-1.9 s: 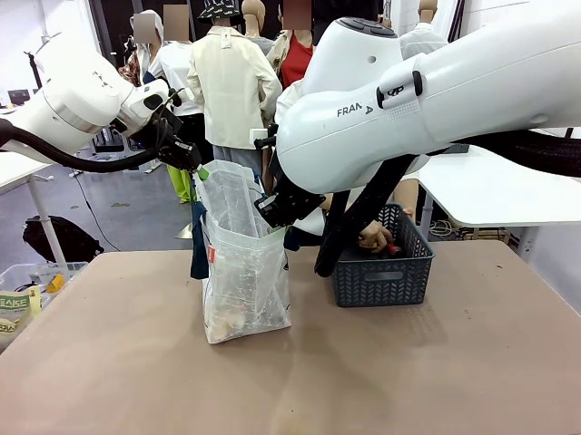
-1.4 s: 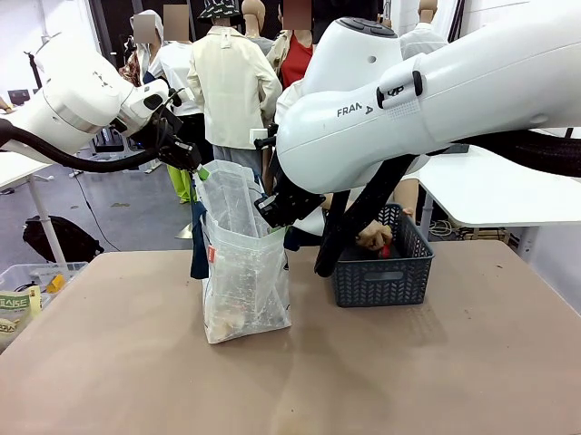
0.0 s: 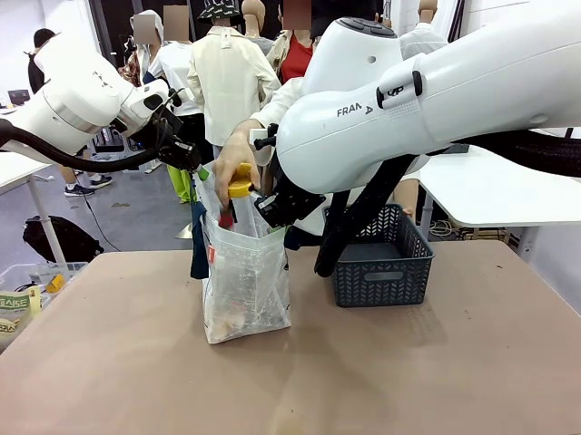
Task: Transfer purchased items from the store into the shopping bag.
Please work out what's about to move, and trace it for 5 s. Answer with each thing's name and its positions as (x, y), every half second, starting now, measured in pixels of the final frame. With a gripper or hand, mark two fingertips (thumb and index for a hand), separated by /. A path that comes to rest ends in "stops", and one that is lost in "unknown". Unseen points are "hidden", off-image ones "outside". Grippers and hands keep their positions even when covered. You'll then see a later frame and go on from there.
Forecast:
dark gray plastic basket: (378, 256) (378, 256) (378, 256) (374, 253) (371, 247) (371, 246) (373, 242) (387, 230) (417, 209) (464, 178) (493, 178)
small red item: (226, 218) (233, 286) (237, 327) (237, 330) (237, 331) (228, 334) (220, 337) hidden hidden hidden hidden
yellow tape measure: (240, 182) (235, 256) (232, 301) (232, 304) (232, 306) hidden hidden hidden hidden hidden hidden
hand on the left: (257, 183)/(225, 206) (267, 180)/(252, 194) (297, 205)/(292, 215) (316, 213)/(311, 228) (322, 207)/(318, 227) (325, 205)/(322, 229) (326, 203)/(325, 228) (337, 194)/(339, 212) (370, 183)/(377, 194) (431, 172)/(446, 177) (464, 170)/(490, 178)
hand on the right: (402, 210)/(413, 220) (402, 210)/(413, 220) (402, 210)/(413, 220) (400, 208)/(410, 218) (397, 203)/(406, 215) (397, 202)/(406, 213) (396, 200)/(404, 210) (399, 188)/(409, 195) (402, 180)/(413, 184) outside outside
robot's left gripper: (206, 178)/(206, 178) (206, 178)/(206, 178) (208, 179)/(207, 179) (220, 176)/(218, 177) (230, 173)/(220, 179) (233, 174)/(223, 182) (235, 177)/(225, 185) (242, 180)/(233, 186) (252, 185)/(243, 190) (252, 175)/(246, 182) (253, 167)/(252, 177)
robot's right gripper: (276, 236)/(275, 236) (276, 236)/(276, 236) (274, 236)/(274, 237) (258, 237)/(257, 238) (251, 240)/(250, 240) (227, 245)/(227, 245) (211, 251)/(210, 251) (204, 254)/(204, 254) (203, 256)/(202, 256) (203, 257)/(202, 257) (198, 260)/(198, 260)

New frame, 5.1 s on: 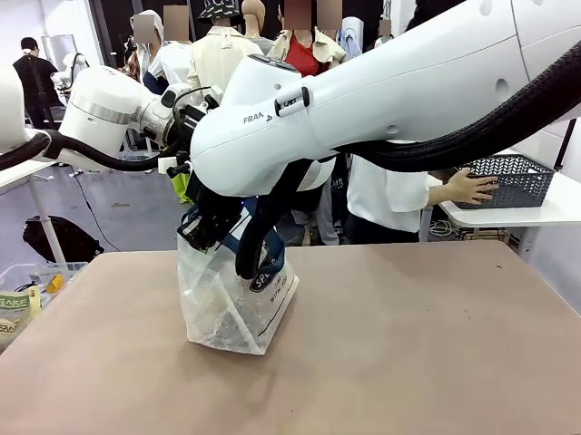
dark gray plastic basket: (497, 179) (507, 177) stops
hand on the left: (469, 169)/(497, 179) (483, 166)/(509, 176) (484, 170)/(504, 181) (485, 174)/(499, 186) stops
hand on the right: outside outside outside (459, 163)/(467, 169) (459, 163)/(467, 169) (459, 163)/(466, 169) outside outside outside outside (455, 147)/(451, 169)
robot's left gripper: (254, 168)/(253, 178) (256, 180)/(252, 187) (256, 189)/(248, 193) (255, 192)/(245, 193) (254, 198)/(248, 199) (251, 200)/(250, 200) (251, 200)/(250, 200) (250, 200)/(250, 200) stops
robot's right gripper: (196, 260)/(195, 260) (186, 261)/(185, 261) (185, 262)/(185, 262) (186, 261)/(186, 262) (187, 261)/(186, 261) (187, 260)/(187, 261) (188, 258)/(185, 259) (204, 240)/(181, 251) (241, 196)/(203, 211) (334, 155)/(292, 165) (511, 142)/(456, 153)

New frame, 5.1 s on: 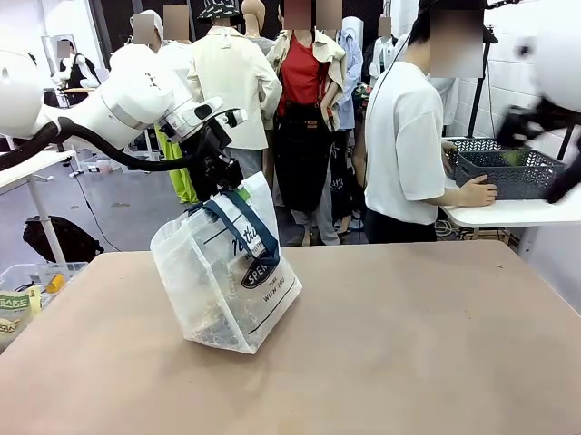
translucent shopping bag with blue handles: (227, 265) (230, 266) (224, 256) (160, 232) (128, 225) (116, 229) (105, 234) (104, 231) stops
hand on the right: (455, 147)/(451, 169) (455, 148)/(450, 170) (447, 173)/(447, 182) (445, 175)/(446, 183) outside outside outside outside outside (446, 177)/(447, 185) (445, 177)/(447, 185)
robot's left gripper: (247, 201)/(246, 201) (250, 202)/(250, 202) (246, 195)/(246, 195) (165, 161)/(164, 161) (99, 167)/(98, 166) (95, 170)/(94, 170) (96, 170)/(93, 170) (105, 158)/(86, 155) (143, 139)/(116, 135) (209, 158)/(192, 154) (216, 182)/(202, 177)
robot's right gripper: (556, 147)/(495, 158) outside outside outside stops

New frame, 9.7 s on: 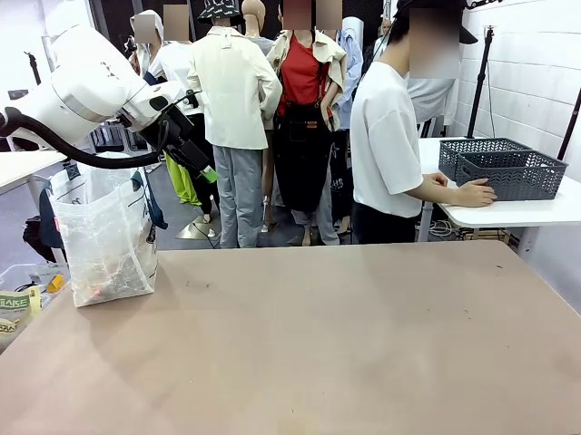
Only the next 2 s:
hand on the left: (488, 180)/(494, 190) (480, 181)/(486, 192) (476, 182)/(482, 193) stops

